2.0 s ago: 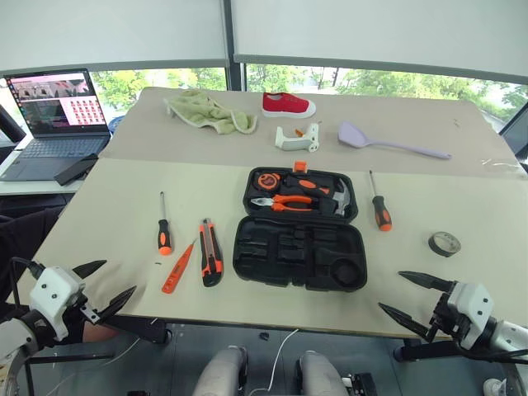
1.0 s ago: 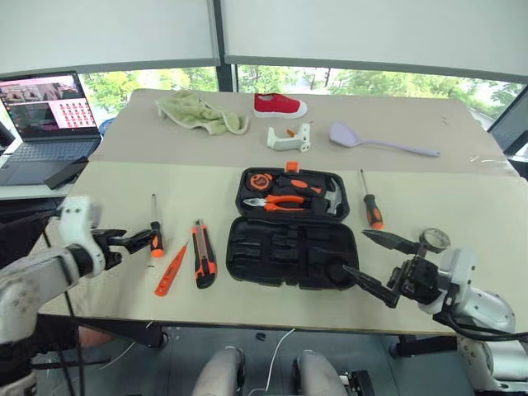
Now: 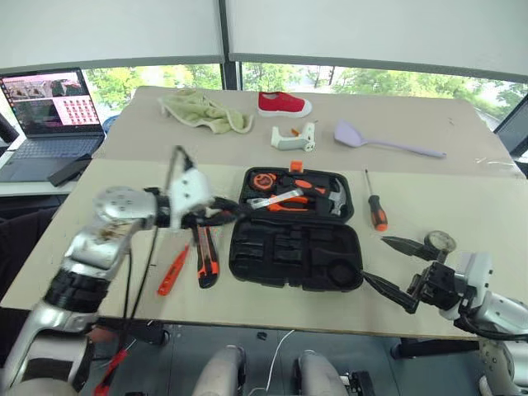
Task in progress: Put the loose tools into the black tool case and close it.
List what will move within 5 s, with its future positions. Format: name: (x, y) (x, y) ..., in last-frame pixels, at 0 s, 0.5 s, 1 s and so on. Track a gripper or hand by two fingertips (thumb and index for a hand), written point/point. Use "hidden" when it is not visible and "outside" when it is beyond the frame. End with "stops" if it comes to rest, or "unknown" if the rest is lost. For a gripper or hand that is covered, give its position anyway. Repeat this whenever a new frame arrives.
black and orange screwdriver: (254, 206) (275, 223) (278, 229) (282, 231) (280, 230) (277, 230) stops
black and orange screwdriver: (376, 205) (374, 204) (375, 205) (378, 206) (375, 205) (373, 204) (356, 199) (329, 191) (304, 226) (309, 238) (308, 240)
roll of black tape: (440, 243) (438, 241) (438, 242) (441, 243) (439, 243) (436, 240) stops
left gripper: (248, 206)/(245, 214) (266, 220)/(264, 227) (276, 221)/(276, 230) (286, 226)/(286, 230) (274, 201)/(283, 219) (222, 205)/(234, 238) (214, 207)/(226, 243) (215, 210)/(227, 247) (209, 231)/(217, 272) (209, 238)/(219, 276) (207, 233)/(219, 272)
right gripper: (381, 238)/(360, 271) (383, 253)/(362, 286) (384, 255)/(362, 287) (386, 249)/(362, 281) (426, 251)/(391, 269) (428, 214)/(393, 226) (389, 199)/(366, 211) (348, 189)/(339, 205) (319, 218)/(318, 236) (323, 229)/(322, 246) (304, 223)/(303, 231)

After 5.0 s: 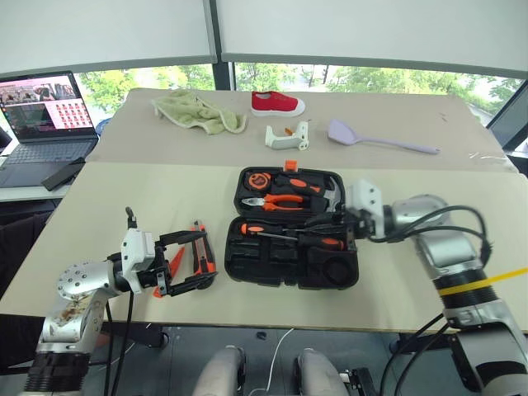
black and orange screwdriver: (274, 229) (274, 230) (275, 231) (276, 231) (274, 231) (278, 231) (285, 231) (280, 230) stops
black and orange screwdriver: (308, 240) (307, 241) (308, 242) (309, 242) (307, 242) (311, 243) (318, 244) (312, 242) stops
orange voltage tester pen: (169, 272) (169, 273) (168, 274) (172, 272) (169, 273) (166, 267) (198, 240) (264, 249) (268, 244) stops
roll of black tape: (433, 238) hidden hidden (436, 242) (433, 240) (439, 243) (447, 247) (440, 243) stops
black tool case with orange latch: (291, 229) (290, 229) (291, 230) (294, 230) (291, 230) (295, 231) (302, 232) (296, 230) stops
left gripper: (207, 233)/(219, 272) (204, 233)/(215, 273) (153, 231)/(176, 259) (75, 290)/(106, 302) (150, 262)/(179, 274) (162, 266)/(172, 271) (196, 236)/(199, 247) (254, 244)/(254, 255) (269, 234)/(268, 249) (283, 222)/(279, 248) (271, 239)/(270, 243)
right gripper: (304, 223)/(303, 231) (281, 233)/(281, 237) (309, 217)/(308, 225) (368, 247)/(359, 286) (332, 229)/(326, 278) (332, 230)/(325, 277) (364, 229)/(348, 271) (372, 243)/(358, 285) stops

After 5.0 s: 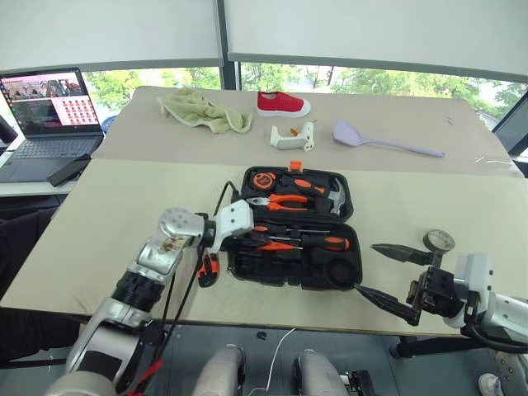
orange and black utility knife: (206, 254) (205, 254) (206, 254) (210, 253) (209, 253) (181, 242) (266, 254) (276, 264) (281, 267) stops
left gripper: (271, 239)/(270, 243) (274, 243)/(272, 247) (139, 237)/(162, 263) (137, 242)/(167, 255) (199, 250)/(224, 250) (171, 243)/(189, 247) (255, 247)/(254, 269) (267, 256)/(264, 274) (288, 249)/(288, 266) (288, 253)/(288, 257) (278, 256)/(277, 260)
right gripper: (370, 246)/(354, 285) (370, 245)/(354, 284) (385, 257)/(370, 296) (366, 242)/(356, 285) (354, 239)/(345, 285) (355, 239)/(346, 285) (368, 246)/(357, 288) (373, 255)/(360, 297) (375, 258)/(361, 299) (375, 259)/(360, 299) (385, 262)/(367, 298)

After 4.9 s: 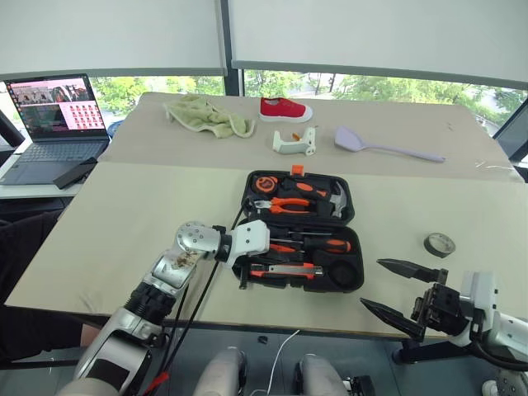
black and orange screwdriver: (280, 232) (279, 232) (276, 233) (278, 233) (273, 233) (279, 232) (281, 233) (281, 233) (276, 233) (274, 252) (276, 251)
black and orange screwdriver: (313, 243) (311, 243) (307, 243) (310, 243) (305, 243) (311, 243) (314, 244) (315, 244) (309, 243) (308, 264) (309, 263)
orange voltage tester pen: (270, 247) (268, 248) (265, 248) (267, 248) (262, 249) (268, 248) (271, 249) (270, 250) (266, 249) (262, 271) (263, 269)
orange and black utility knife: (280, 270) (279, 269) (276, 269) (279, 270) (274, 270) (279, 270) (282, 271) (283, 271) (278, 271) (275, 295) (276, 293)
roll of black tape: (440, 245) (437, 243) (432, 240) (437, 242) (397, 228) (354, 263) (346, 273) (347, 274) (342, 271) (342, 299) (343, 298)
black tool case with orange latch: (297, 233) (295, 232) (291, 232) (295, 232) (289, 231) (295, 231) (298, 232) (298, 232) (293, 230) (290, 252) (293, 251)
left gripper: (280, 259)/(280, 263) (266, 242)/(265, 248) (209, 228)/(215, 263) (239, 228)/(247, 269) (242, 235)/(243, 281) (237, 249)/(235, 296) (230, 250)/(230, 295) (224, 235)/(228, 266) (234, 219)/(234, 224) (236, 237)/(236, 242) (205, 196)/(223, 209)
right gripper: (376, 261)/(360, 299) (422, 266)/(397, 295) (488, 278)/(450, 291) (436, 242)/(418, 256) (394, 229)/(391, 236) (352, 266)/(348, 275) (340, 273)/(338, 288) (341, 252)/(343, 265) (343, 223)/(343, 227) (342, 245)/(342, 249) (370, 203)/(352, 221)

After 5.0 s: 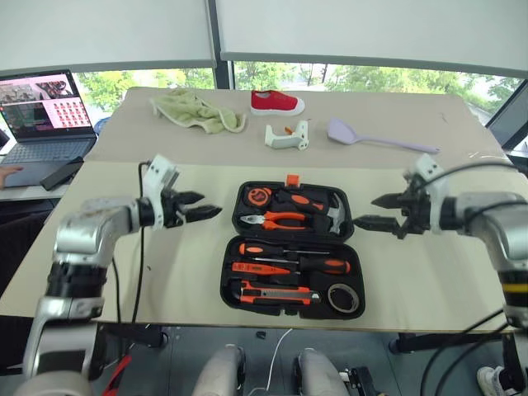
black tool case with orange latch: (293, 251) (293, 249) (293, 247) (285, 261) (280, 275) (281, 275) (289, 266) (287, 261) (286, 256) stops
left gripper: (205, 196)/(223, 209) (224, 196)/(231, 207) (243, 195)/(240, 206) (219, 217)/(224, 239) (186, 236)/(201, 264) (219, 219)/(219, 222) (223, 243)/(223, 247) (249, 245)/(249, 249) (276, 247)/(276, 251) (291, 251)/(291, 255) (290, 254)/(290, 257)
right gripper: (370, 203)/(352, 221) (360, 200)/(351, 212) (350, 196)/(349, 202) (351, 235)/(348, 253) (366, 278)/(358, 305) (347, 331)/(347, 334) (316, 302)/(316, 306) (318, 293)/(318, 298) (321, 285)/(321, 289) (318, 281)/(318, 285) (307, 287)/(307, 290)
human hand: (16, 172)/(23, 167) (12, 165)/(21, 158) (7, 158)/(18, 148) outside outside outside outside outside outside outside outside

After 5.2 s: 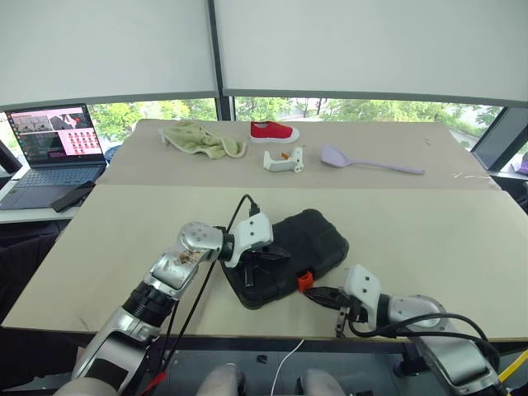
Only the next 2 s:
black tool case with orange latch: (284, 259) (283, 258) (278, 256) (274, 253) (266, 251)
left gripper: (290, 253)/(290, 257) (290, 252)/(290, 256) (287, 251)/(287, 254) (285, 248)/(285, 252) (281, 246)/(281, 249)
right gripper: (303, 290)/(303, 293) (299, 290)/(299, 294) (296, 283)/(296, 286) (299, 277)/(299, 280) (293, 254)/(293, 258)

